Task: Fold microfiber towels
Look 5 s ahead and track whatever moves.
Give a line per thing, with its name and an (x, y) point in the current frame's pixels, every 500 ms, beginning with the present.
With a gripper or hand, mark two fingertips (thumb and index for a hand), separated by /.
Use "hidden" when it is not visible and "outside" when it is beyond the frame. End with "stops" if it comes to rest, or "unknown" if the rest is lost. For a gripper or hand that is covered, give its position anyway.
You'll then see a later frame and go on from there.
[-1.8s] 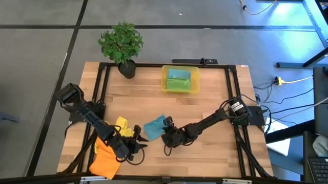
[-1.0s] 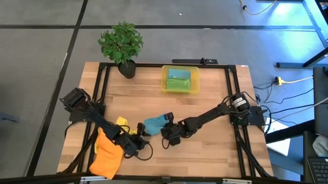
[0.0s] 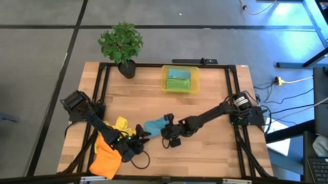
blue microfiber towel: (156, 127) (157, 127) (157, 127) (159, 126) (165, 115) (172, 91) (174, 76) (176, 73) (178, 72) (178, 74) (177, 76)
hand on the left: outside outside outside outside outside outside outside (142, 179)/(132, 176) (149, 172)/(137, 170) (150, 172)/(137, 169) (153, 176)/(139, 173)
robot's left gripper: (151, 134)/(149, 139) (151, 134)/(149, 139) (151, 132)/(149, 137) (151, 132)/(151, 133) (161, 119)/(161, 119) (167, 90)/(167, 90) (165, 73)/(165, 73) (170, 71)/(170, 71) (173, 68)/(173, 68) (172, 73)/(172, 73) (174, 78)/(174, 78)
robot's right gripper: (164, 130)/(164, 130) (164, 131)/(164, 131) (164, 131)/(164, 131) (167, 129)/(167, 128) (173, 120)/(173, 119) (179, 94)/(179, 93) (182, 73)/(182, 73) (185, 70)/(185, 70) (188, 66)/(188, 66) (187, 74)/(188, 73) (186, 80)/(186, 80)

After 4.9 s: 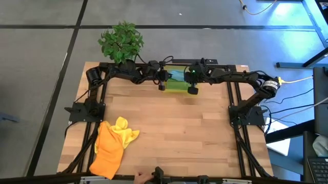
robot's left gripper: (173, 76)/(173, 76) (172, 86)/(172, 87) (169, 84)/(169, 87) (169, 91)/(169, 94) (172, 105)/(172, 106) (161, 115)/(161, 115) (146, 126)/(146, 126) (143, 130)/(143, 130) (145, 129)/(145, 129) (147, 126)/(147, 127) (149, 120)/(149, 120)
robot's right gripper: (186, 79)/(187, 79) (185, 88)/(185, 87) (185, 91)/(185, 85) (175, 87)/(175, 82) (176, 87)/(176, 86) (176, 84)/(176, 84) (174, 98)/(174, 97) (174, 123)/(174, 123) (171, 127)/(171, 126) (168, 128)/(168, 127) (169, 131)/(169, 131)

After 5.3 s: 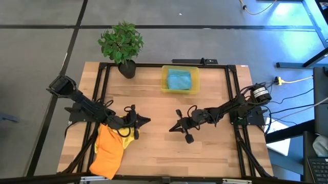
robot's left gripper: (151, 120)/(151, 121) (150, 123)/(150, 123) (150, 128)/(150, 129) (153, 131)/(153, 132) (142, 129)/(143, 129) (131, 132)/(131, 133) (127, 136)/(128, 141) (123, 139)/(124, 144) (120, 140)/(122, 145) (120, 143)/(121, 148) (116, 142)/(118, 147)
robot's right gripper: (169, 132)/(169, 131) (169, 131)/(169, 130) (166, 125)/(166, 125) (167, 126)/(167, 126) stops

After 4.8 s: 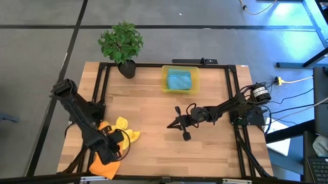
orange microfiber towel: (107, 152) (107, 152) (107, 152) (109, 150) (120, 144) (131, 137) (144, 131) (158, 128) (163, 133) (164, 136) (164, 136)
yellow microfiber towel: (117, 134) (117, 134) (117, 134) (118, 135) (120, 137) (122, 139) stops
robot's left gripper: (118, 142)/(120, 147) (115, 142)/(117, 148) (114, 134)/(118, 140) (114, 142)/(119, 146) (117, 145)/(118, 146) (124, 138)/(124, 138) (151, 118)/(151, 118) (158, 121)/(158, 121) (160, 130)/(160, 130) (167, 137)/(166, 141) (158, 124)/(158, 129)
robot's right gripper: (167, 128)/(167, 128) (167, 128)/(167, 128) (167, 129)/(167, 128) (167, 129)/(167, 128) (167, 129)/(167, 128) (167, 129)/(167, 128) (167, 128)/(167, 128) (176, 124)/(176, 123) stops

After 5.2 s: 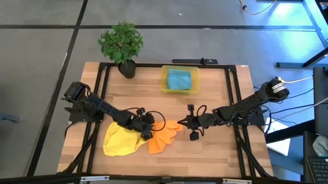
robot's left gripper: (153, 121)/(154, 126) (165, 134)/(165, 139) (157, 126)/(157, 130) (152, 120)/(153, 124) (151, 121)/(152, 125) (155, 122)/(155, 125) (157, 126)/(157, 128) (159, 123)/(159, 123) (158, 120)/(158, 120) (155, 125)/(155, 125) (156, 123)/(156, 123)
robot's right gripper: (177, 123)/(177, 122) (177, 123)/(177, 122) (177, 123)/(177, 122) (177, 123)/(177, 122) (177, 122)/(177, 122) (177, 122)/(177, 122) (178, 122)/(178, 122) (178, 122)/(178, 122) (177, 120)/(177, 119) (174, 120)/(171, 113) (164, 121)/(160, 115)

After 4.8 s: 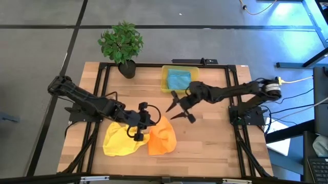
orange microfiber towel: (162, 136) (162, 136) (162, 138) (161, 139) (160, 139) (161, 131) (168, 105) (177, 87) (176, 114) (176, 131) (178, 134)
robot's left gripper: (156, 125)/(156, 125) (156, 123)/(156, 123) (154, 122)/(154, 122) (155, 120)/(155, 120) (154, 122)/(154, 122) (151, 114)/(151, 114) (155, 83)/(155, 84) (155, 77)/(155, 77) (151, 117)/(151, 117) (144, 137)/(144, 137) (156, 147)/(156, 147)
robot's right gripper: (171, 119)/(167, 112) (163, 126)/(157, 121) (170, 138)/(164, 134) (171, 142)/(166, 139) (163, 133)/(163, 133) (172, 121)/(172, 121) (186, 93)/(186, 93) (194, 82)/(194, 82) (191, 120)/(191, 120) (193, 138)/(193, 138) (193, 142)/(193, 142)

